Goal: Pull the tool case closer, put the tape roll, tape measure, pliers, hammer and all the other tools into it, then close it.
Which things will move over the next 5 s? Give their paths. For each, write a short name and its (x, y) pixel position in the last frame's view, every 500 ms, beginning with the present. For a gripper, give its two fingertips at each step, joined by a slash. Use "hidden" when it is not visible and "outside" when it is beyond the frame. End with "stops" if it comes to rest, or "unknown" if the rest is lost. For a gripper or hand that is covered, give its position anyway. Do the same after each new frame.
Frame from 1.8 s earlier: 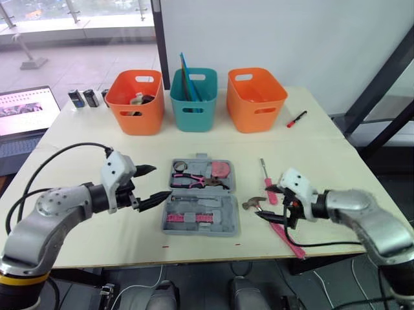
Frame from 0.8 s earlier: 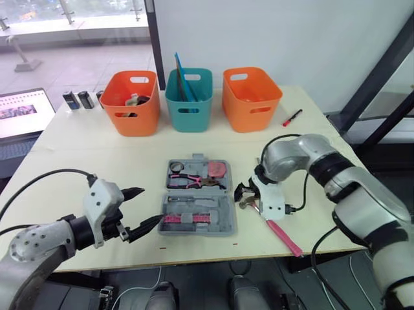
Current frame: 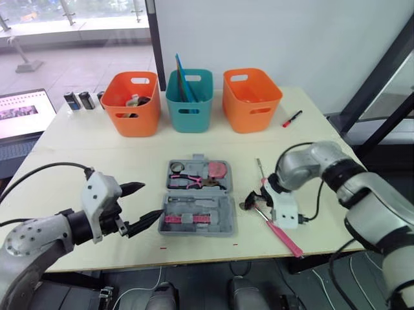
pink-handled hammer: (275, 227) (269, 227) (263, 227) (266, 224) (270, 219) (281, 206) (277, 210) (271, 216) (271, 216) (273, 217) (275, 219)
left gripper: (146, 184)/(164, 210) (148, 184)/(166, 209) (150, 184)/(168, 209) (152, 184)/(169, 209) (155, 184)/(171, 209) (157, 184)/(173, 210) (164, 182)/(179, 211) (172, 180)/(185, 211) (178, 178)/(190, 209) (182, 177)/(194, 206) (177, 179)/(190, 207)
right gripper: (246, 209)/(260, 207) (251, 212)/(261, 211) (257, 216)/(262, 214) (264, 217)/(267, 218) (274, 218)/(274, 222) (281, 209)/(280, 213) (279, 202)/(273, 214) (275, 199)/(263, 219) (274, 215)/(261, 227) (278, 218)/(272, 223) (281, 221)/(276, 227)

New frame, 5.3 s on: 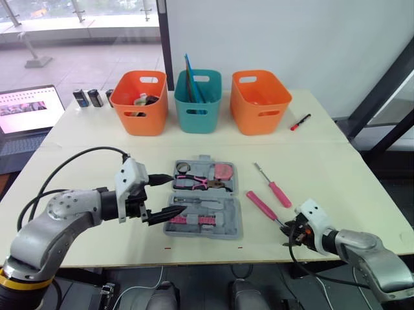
pink-handled hammer: (276, 219) (256, 212) (235, 206) (208, 209) (201, 209) (197, 210) stops
left gripper: (175, 178)/(188, 207) (158, 183)/(171, 211) (143, 188)/(155, 216) (132, 195)/(147, 222) (129, 196)/(145, 223) (129, 197)/(145, 224) (132, 199)/(148, 225) (135, 197)/(151, 224) (134, 197)/(149, 223) (124, 196)/(141, 219) (84, 204)/(107, 220)
right gripper: (285, 223)/(280, 229) (269, 212)/(266, 218) (251, 204)/(249, 210) (223, 206)/(222, 211) (215, 207)/(214, 212) (210, 207)/(210, 212) (204, 204)/(204, 210) (190, 196)/(190, 199) (193, 202)/(193, 206) (208, 180)/(206, 190) (255, 176)/(245, 186)

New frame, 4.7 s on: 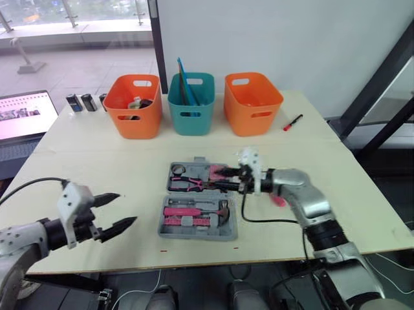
pink-handled screwdriver: (268, 184) (268, 184) (268, 184) (268, 184) (268, 187) (267, 201) (267, 216) stops
left gripper: (120, 195)/(137, 217) (60, 210)/(86, 223) (55, 209)/(83, 220) (131, 181)/(150, 203) (129, 188)/(149, 209) (135, 186)/(153, 207) (142, 187)/(159, 209) (143, 187)/(160, 208) (141, 185)/(158, 207) stops
right gripper: (214, 172)/(211, 184) (282, 179)/(267, 188) (308, 179)/(291, 185) (268, 167)/(263, 170) (267, 183)/(257, 187) (267, 197)/(263, 202) (274, 206)/(264, 213) (276, 187)/(271, 200) (257, 188)/(273, 197) (255, 212)/(269, 210) (265, 212)/(268, 212)

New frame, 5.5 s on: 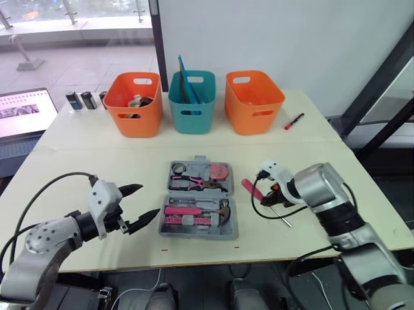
pink-handled screwdriver: (265, 201) (261, 201) (261, 201) (258, 192) (254, 178) (215, 208) (202, 219) (195, 226) stops
left gripper: (144, 185)/(160, 209) (151, 183)/(167, 207) (159, 189)/(171, 218) (153, 195)/(165, 223) (142, 203)/(155, 230) (130, 215)/(142, 243) (127, 218)/(138, 248) (126, 220)/(137, 250) (127, 220)/(138, 250) (129, 218)/(141, 248) (131, 216)/(143, 246)
right gripper: (265, 200)/(261, 203) (263, 192)/(246, 201) (264, 189)/(248, 201) (259, 185)/(248, 194) (252, 176)/(249, 181) (214, 205)/(213, 211) (202, 216)/(201, 222) (195, 223)/(194, 229) (190, 226)/(190, 231) (187, 228)/(186, 232) (183, 229)/(183, 232)

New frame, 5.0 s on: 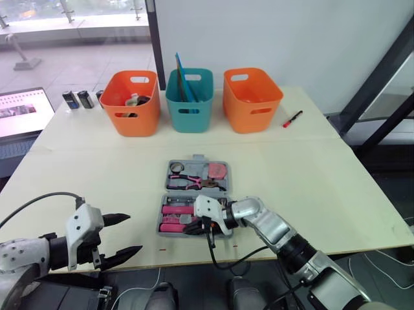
pink-handled hammer: (197, 211) (197, 211) (197, 211) (197, 210) (198, 211) (197, 223) (197, 230) (199, 231) (198, 231) (196, 229) (195, 229)
pink-handled screwdriver: (193, 229) (193, 229) (193, 229) (193, 229) (195, 231) (195, 243) (195, 251) (197, 252) (196, 252) stops
grey tool case: (199, 200) (199, 200) (199, 200) (198, 200) (199, 201) (198, 212) (197, 218) (199, 219) (198, 219) (195, 217) (193, 215)
left gripper: (131, 216)/(143, 246) (126, 197)/(142, 217) (137, 197)/(137, 199) (159, 193)/(159, 194) (169, 193)/(169, 195) (168, 204)/(168, 206) (166, 210)/(166, 212) (156, 212)/(156, 214) (180, 231)/(180, 233) (192, 238)/(192, 241) (181, 225)/(181, 227)
right gripper: (183, 229)/(183, 232) (193, 195)/(193, 198) (238, 193)/(238, 195) (228, 195)/(228, 196) (225, 194)/(225, 196) (225, 203)/(225, 205) (225, 208)/(225, 210) (245, 193)/(243, 198) (228, 184)/(229, 188) (209, 176)/(213, 180) (210, 169)/(216, 175)

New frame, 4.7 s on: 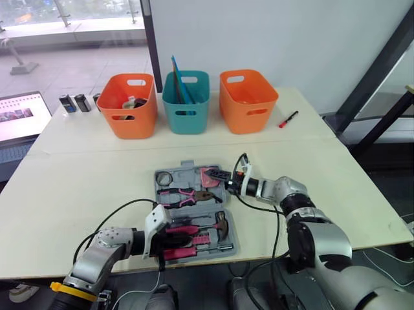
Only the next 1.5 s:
grey tool case: (194, 215) (192, 216) (194, 227) (195, 236)
left gripper: (192, 238)/(192, 240) (173, 216)/(173, 219) (135, 214)/(135, 216) (103, 212)/(103, 214)
right gripper: (204, 172)/(208, 176) (214, 167)/(221, 174) (237, 189)/(241, 201) (255, 207)/(258, 223)

